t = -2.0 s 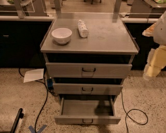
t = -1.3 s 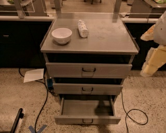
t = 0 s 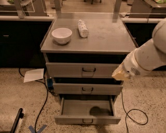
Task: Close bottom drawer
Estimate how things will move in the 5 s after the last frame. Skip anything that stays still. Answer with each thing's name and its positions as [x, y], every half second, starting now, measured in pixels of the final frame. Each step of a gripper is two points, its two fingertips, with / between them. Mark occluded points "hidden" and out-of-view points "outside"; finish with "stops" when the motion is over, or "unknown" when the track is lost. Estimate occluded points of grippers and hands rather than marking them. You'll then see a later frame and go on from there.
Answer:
robot gripper with yellow fingers: [112, 75]/[114, 77] [112, 73]/[113, 75] [111, 80]/[112, 82] [109, 92]/[110, 93] [106, 95]/[106, 96] [104, 94]/[105, 96] [104, 95]/[105, 96] [101, 106]/[102, 107] [99, 113]/[100, 115] [99, 114]/[99, 116] [98, 118]/[98, 120]

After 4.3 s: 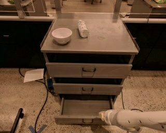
gray drawer with black handle: [87, 109] [87, 109] [87, 109] [87, 109] [87, 109] [87, 108] [87, 104] [87, 104] [87, 104] stops
robot gripper with yellow fingers: [99, 113]/[100, 115] [98, 117]/[99, 119] [98, 119]/[98, 121] [98, 121]/[98, 123] [97, 121]/[98, 123] [97, 118]/[97, 120] [96, 114]/[96, 116] [97, 115]/[98, 117] [98, 114]/[98, 116] [98, 112]/[99, 114] [98, 109]/[99, 111]

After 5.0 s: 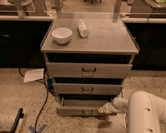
gray drawer with black handle: [87, 103] [87, 102] [87, 102] [87, 100] [87, 98] stops
robot gripper with yellow fingers: [98, 109]/[99, 111] [98, 111]/[99, 112] [98, 112]/[99, 114] [99, 111]/[100, 113] [99, 107]/[100, 109] [100, 103]/[101, 105] [101, 102]/[101, 104] [101, 102]/[101, 104] [103, 107]/[103, 109] [104, 111]/[105, 113] [104, 111]/[105, 113]

